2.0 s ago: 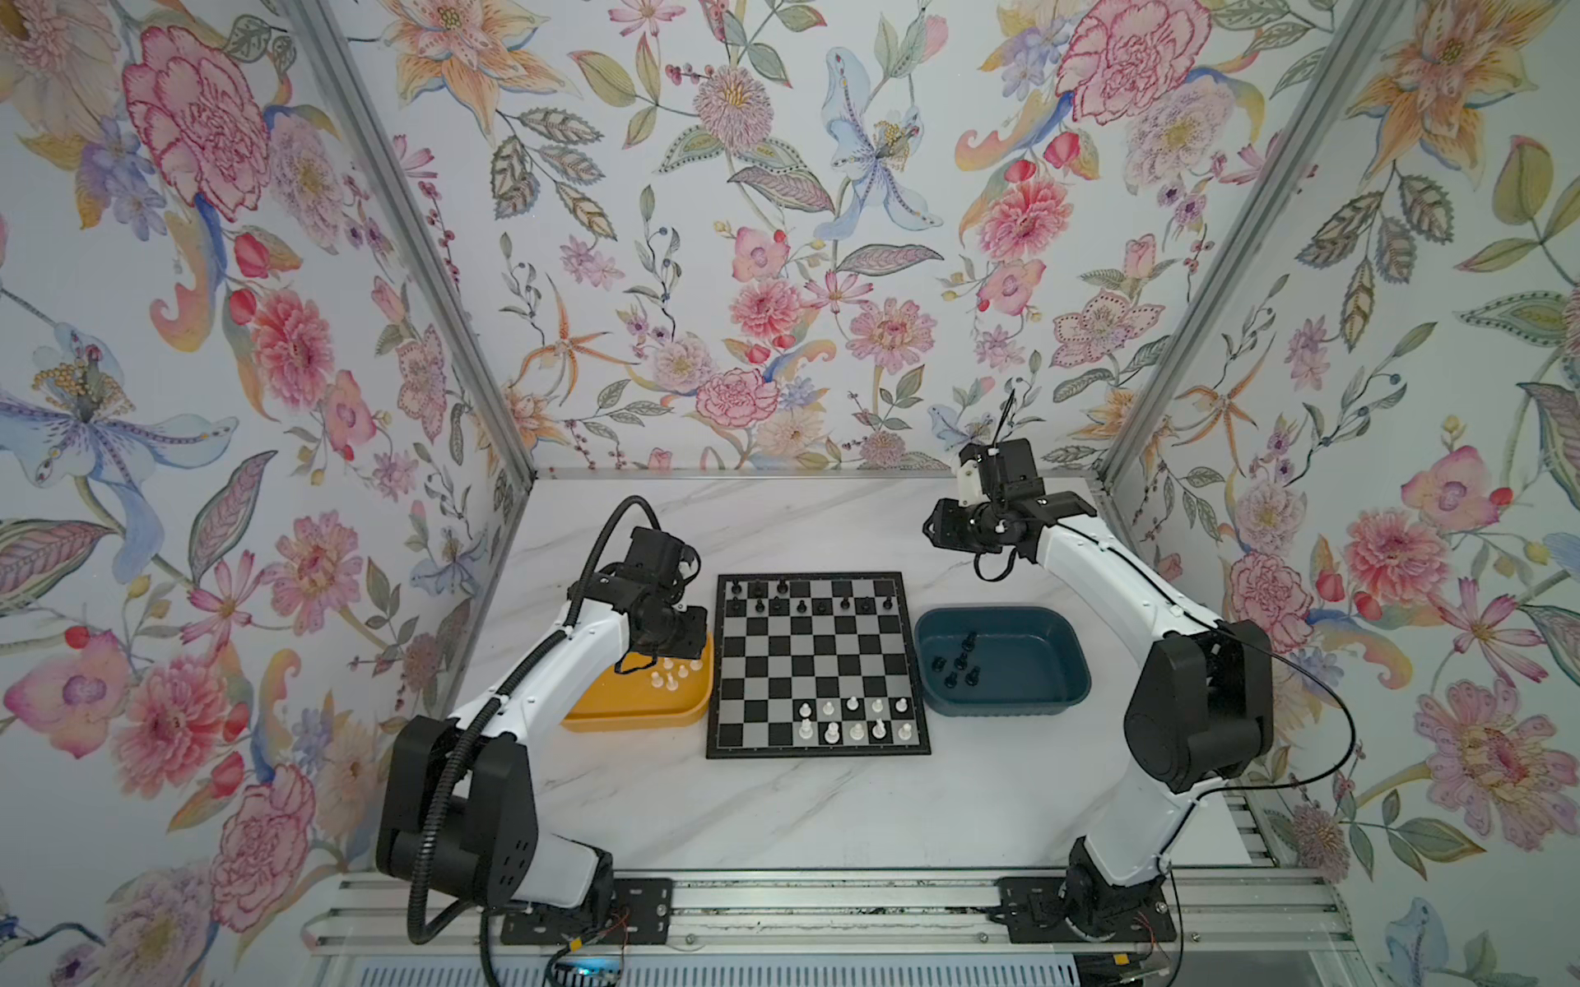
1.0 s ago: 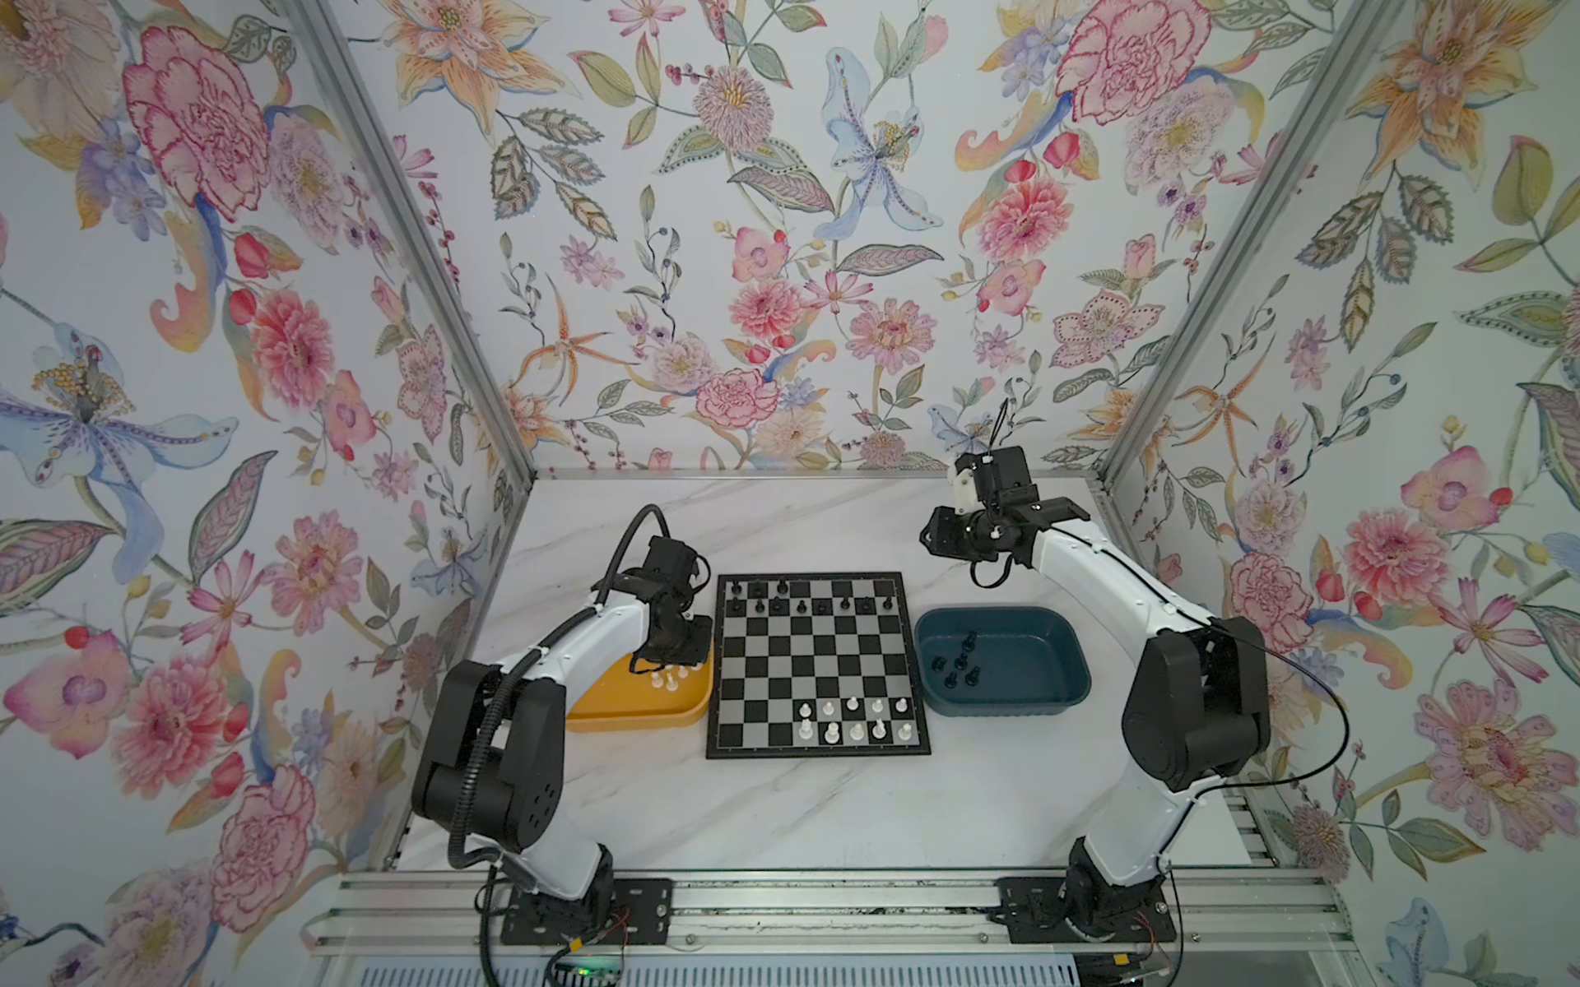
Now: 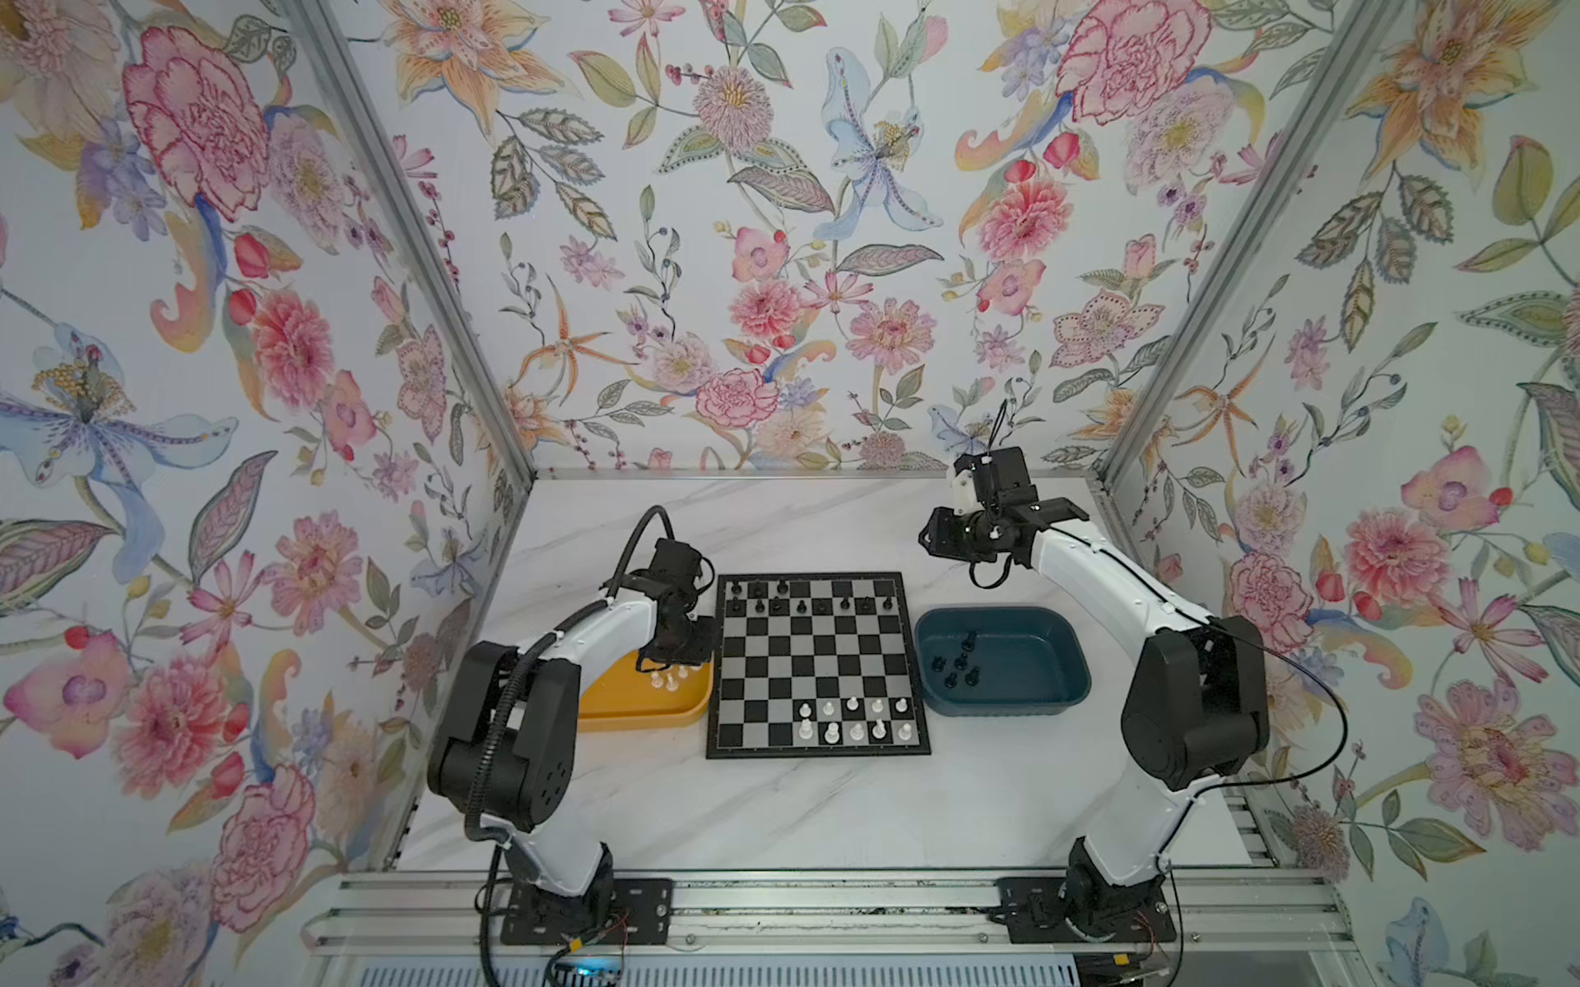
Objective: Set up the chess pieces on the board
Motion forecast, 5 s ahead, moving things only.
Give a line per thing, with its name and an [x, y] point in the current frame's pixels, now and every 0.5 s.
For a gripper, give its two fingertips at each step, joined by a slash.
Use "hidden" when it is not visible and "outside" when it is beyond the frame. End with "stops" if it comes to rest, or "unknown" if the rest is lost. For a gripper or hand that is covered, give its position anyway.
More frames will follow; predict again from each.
robot's left gripper: [691, 654]/[703, 654] [691, 657]/[703, 657] [693, 660]/[701, 660] [693, 658]/[699, 658] [695, 621]/[701, 621] [738, 626]/[744, 627] [764, 682]/[770, 685] [776, 714]/[781, 717] [781, 726]/[786, 729] stops
robot's right gripper: [920, 539]/[938, 542] [920, 543]/[937, 546] [920, 545]/[937, 548] [920, 545]/[937, 549] [917, 554]/[934, 557] [917, 561]/[934, 564] [915, 578]/[931, 580] [915, 593]/[932, 595] stops

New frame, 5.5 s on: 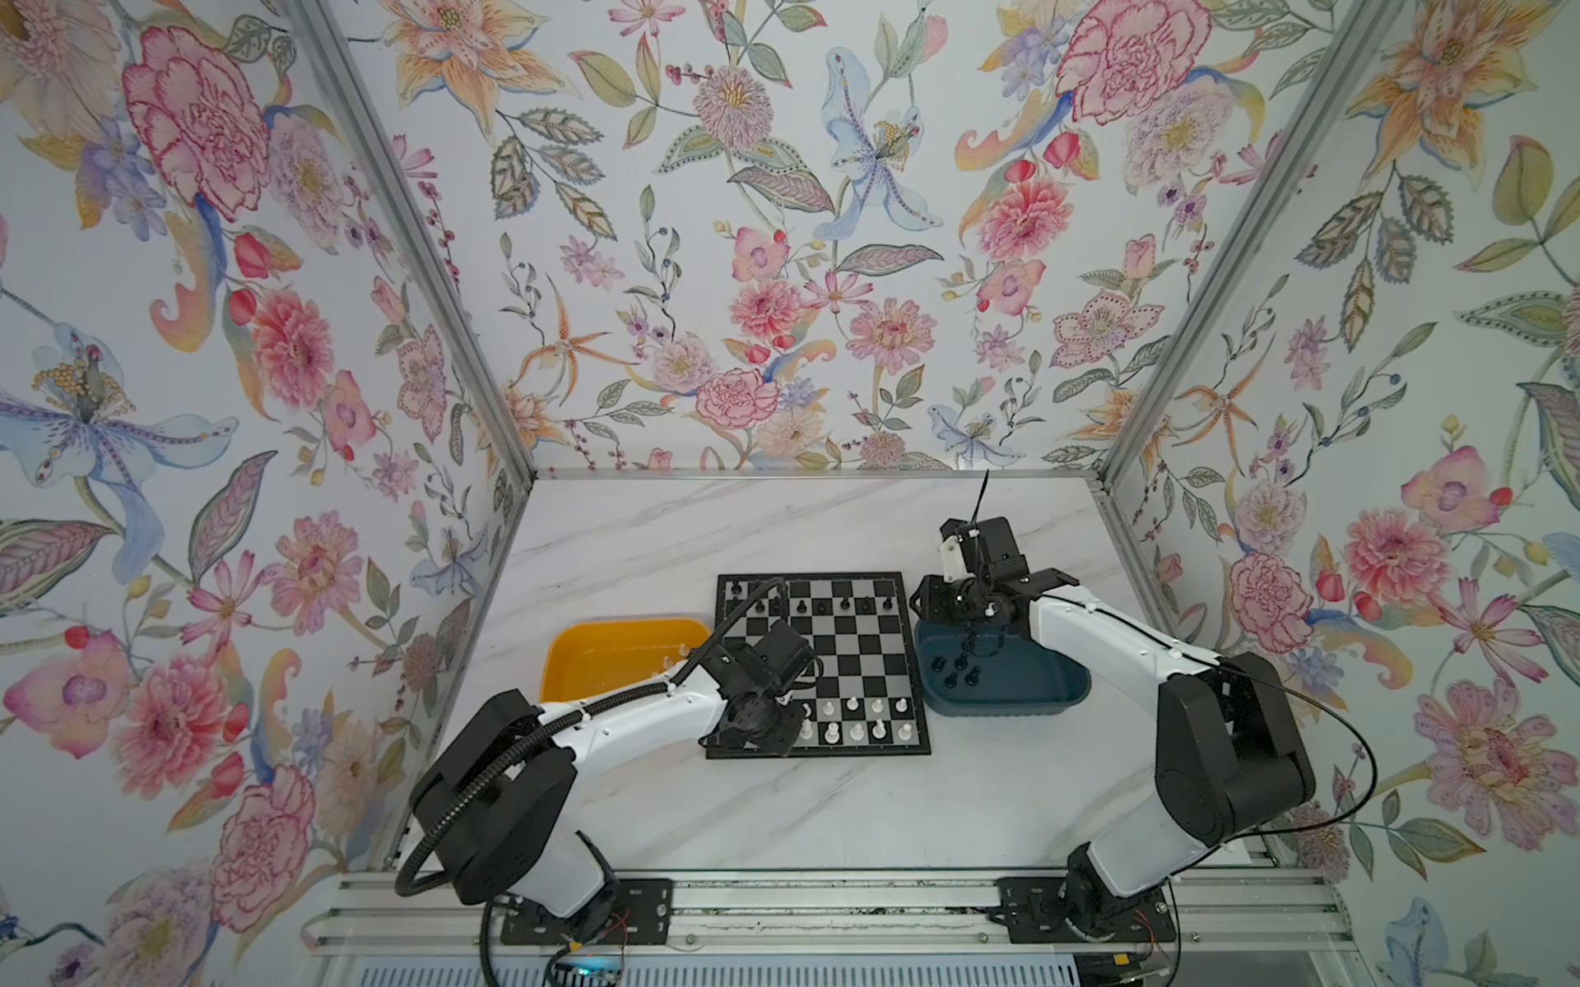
robot's left gripper: [775, 730]/[787, 735] [768, 720]/[786, 728] [747, 674]/[770, 681] [675, 683]/[698, 685] [639, 680]/[660, 678] [649, 679]/[665, 678] [661, 667]/[678, 665] stops

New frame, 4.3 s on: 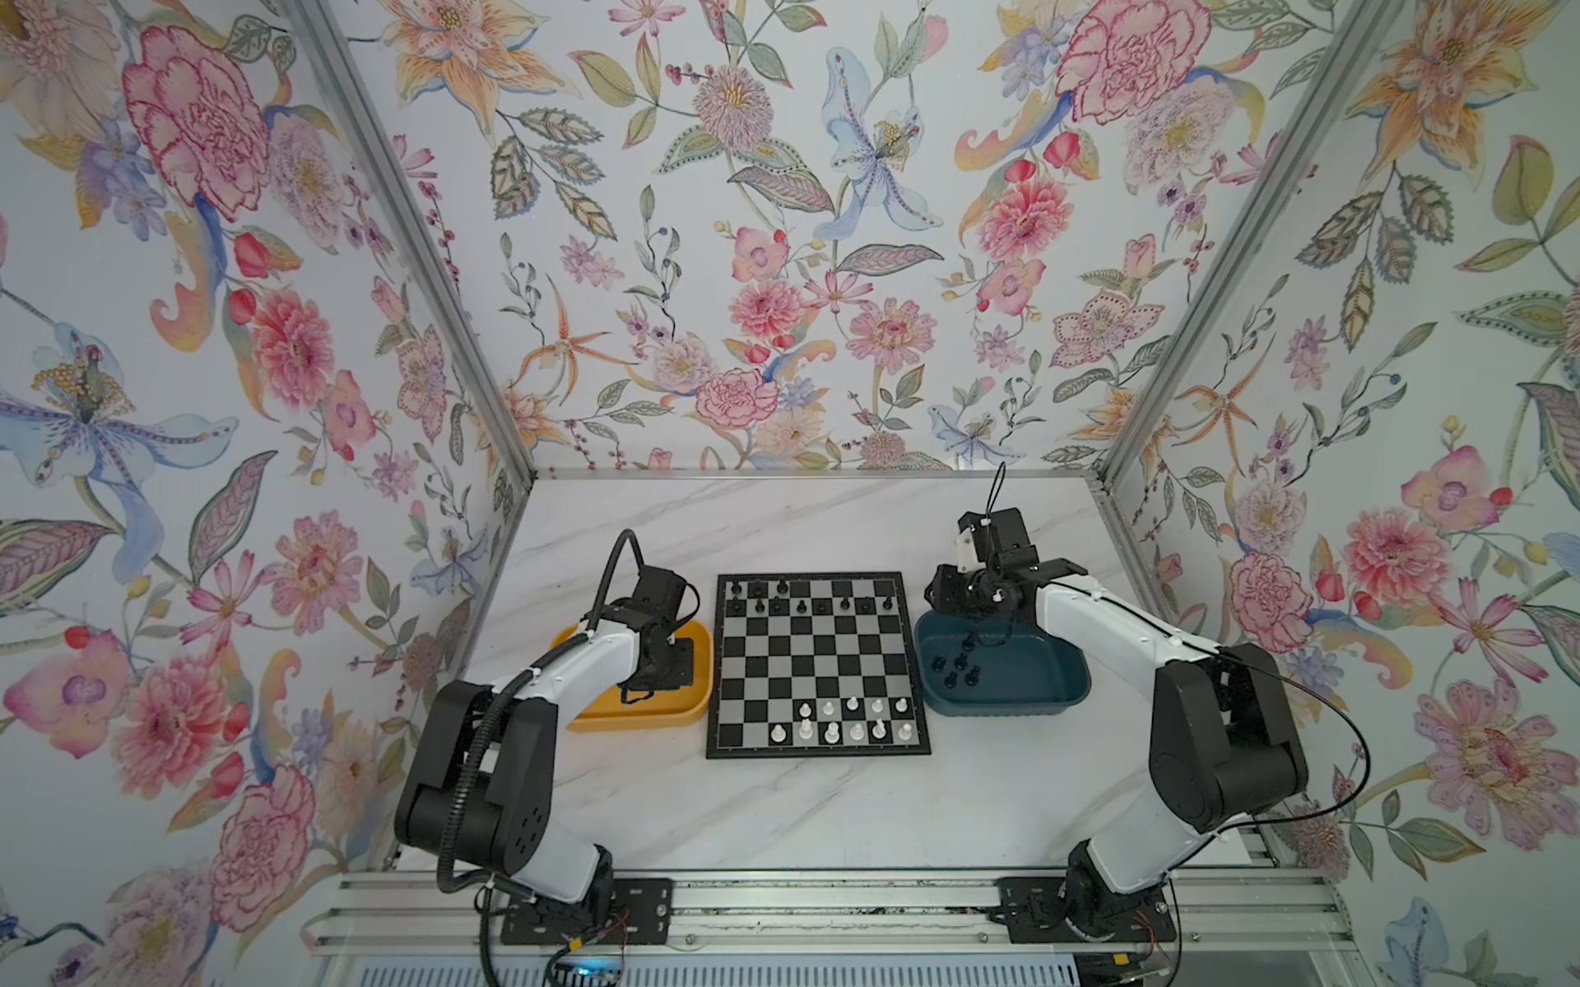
robot's left gripper: [663, 676]/[673, 676] [668, 674]/[674, 674] [670, 674]/[674, 674] [675, 642]/[679, 642] [695, 631]/[699, 631] [742, 669]/[746, 670] [754, 698]/[758, 699] [760, 713]/[764, 714] stops

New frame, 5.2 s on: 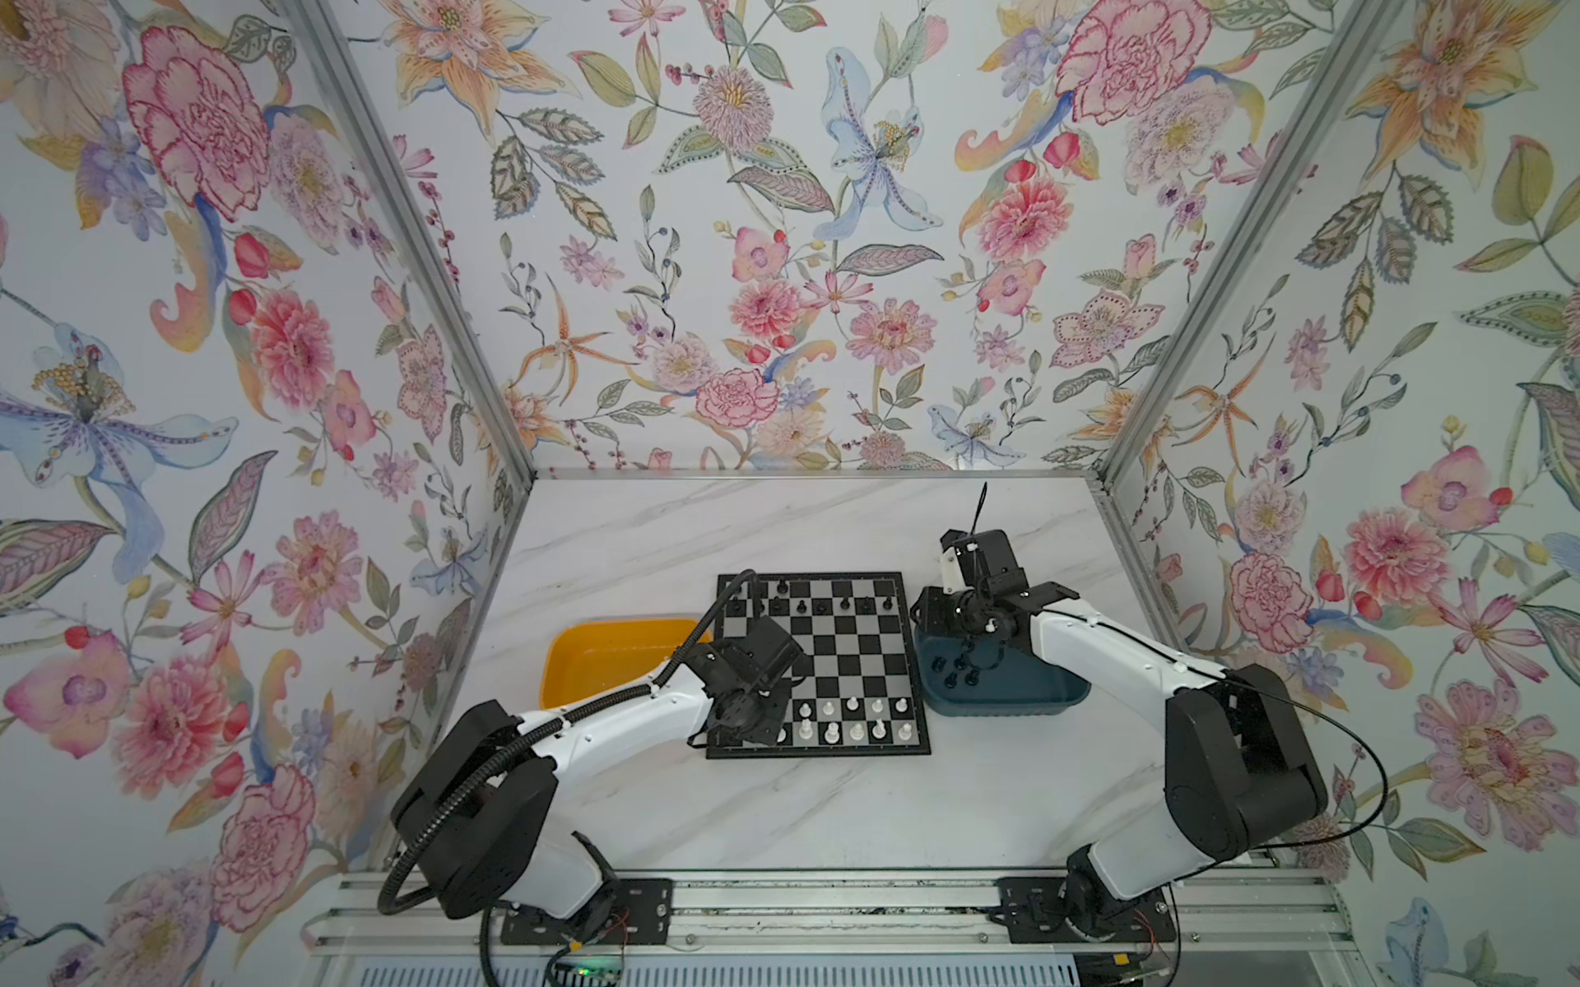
robot's left gripper: [757, 721]/[762, 723] [754, 721]/[766, 725] [752, 698]/[766, 701] [683, 634]/[698, 636] [636, 653]/[650, 653] [638, 660]/[657, 659] [645, 672]/[664, 671] stops

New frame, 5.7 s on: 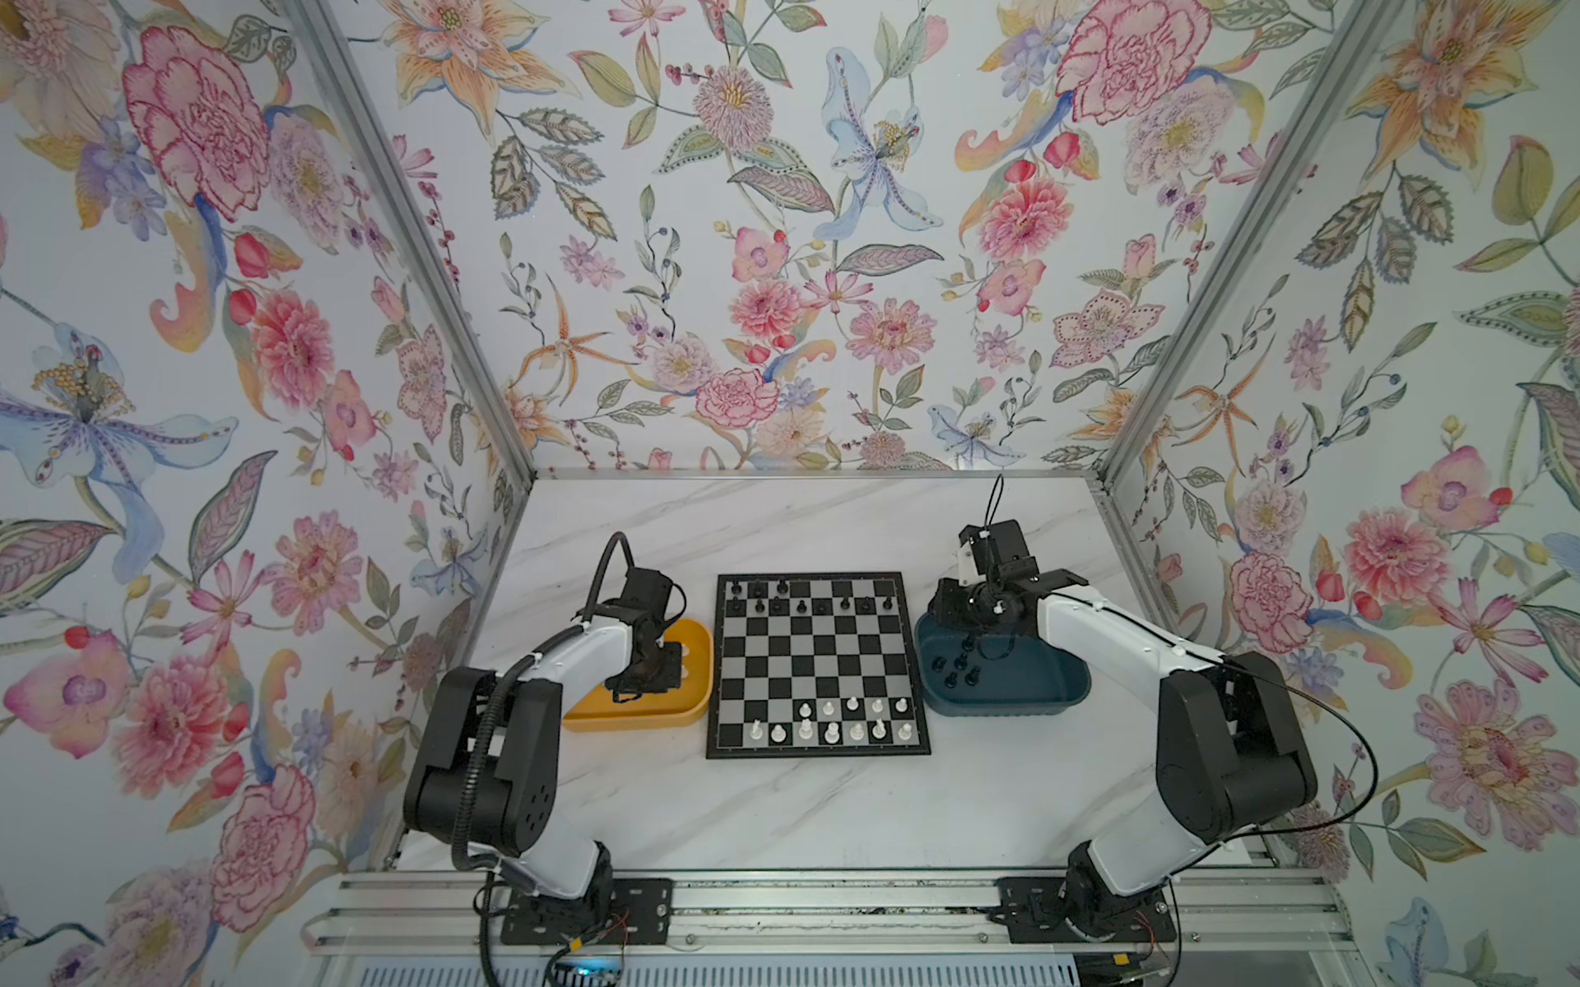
robot's left gripper: [650, 682]/[660, 681] [652, 677]/[658, 677] [665, 636]/[672, 636] [703, 669]/[709, 670] [725, 700]/[732, 702] [729, 724]/[736, 725] [728, 731]/[736, 733] [728, 732]/[741, 736] [726, 732]/[740, 736] [727, 701]/[742, 705] [719, 591]/[734, 594]

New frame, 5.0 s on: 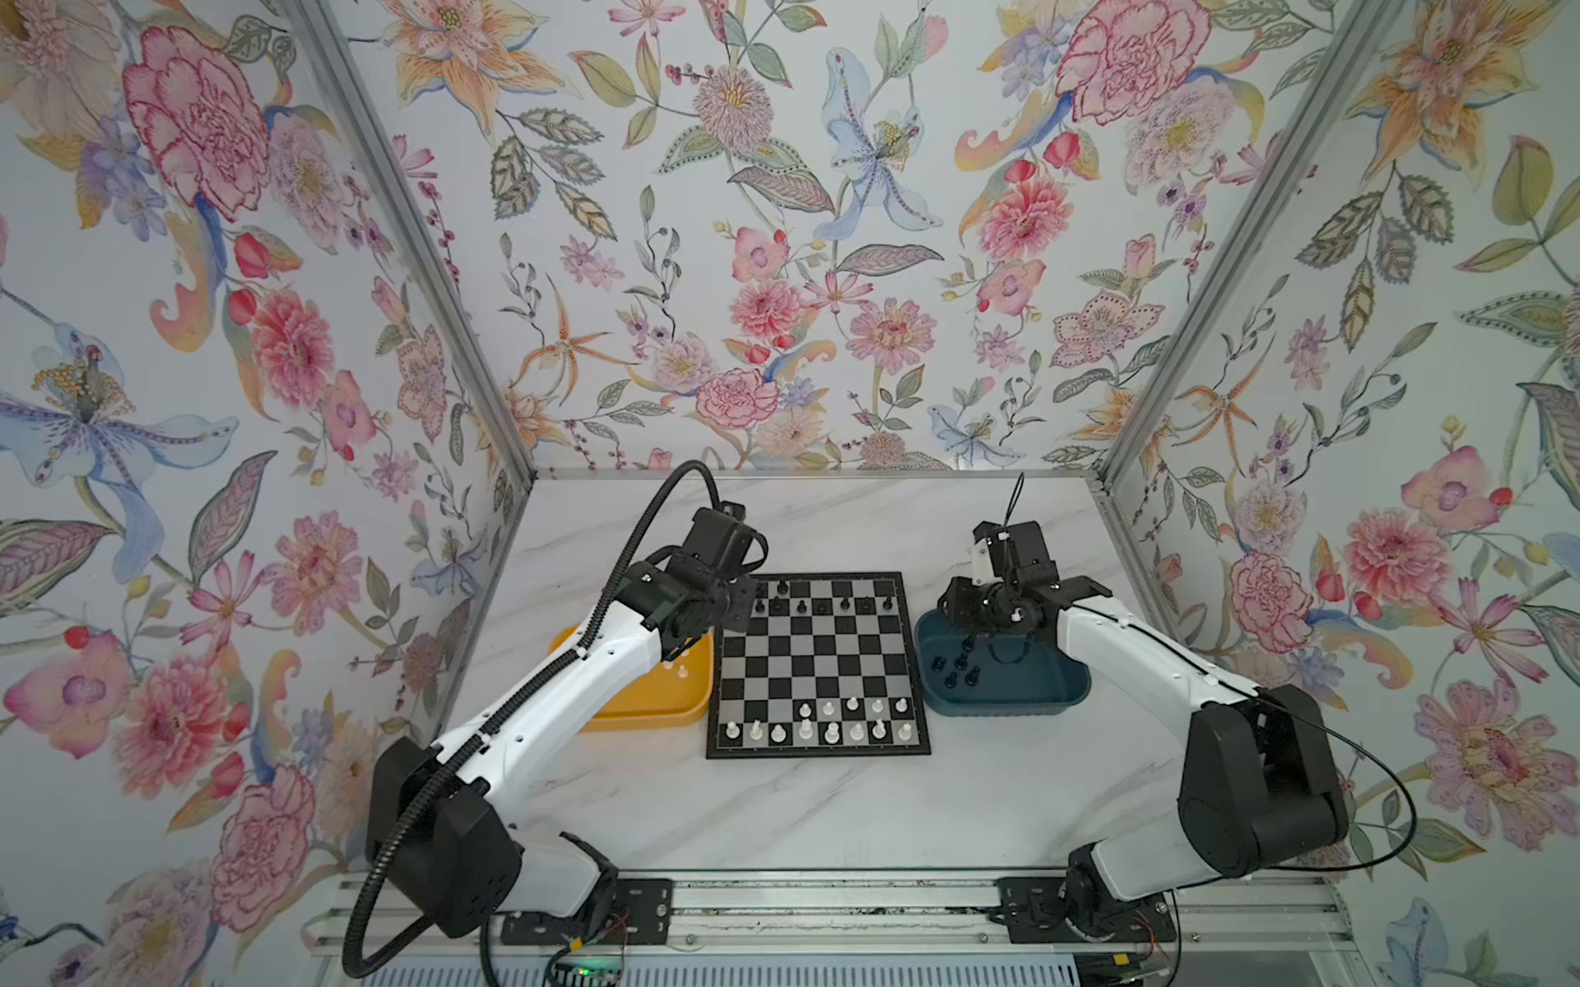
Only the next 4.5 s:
robot's left gripper: [719, 591]/[734, 594] [633, 516]/[666, 518] [616, 517]/[651, 517] stops
robot's right gripper: [939, 605]/[956, 609] [979, 597]/[998, 601] [987, 617]/[1008, 622] [978, 640]/[997, 644] [969, 654]/[988, 658] [966, 660]/[985, 664] stops

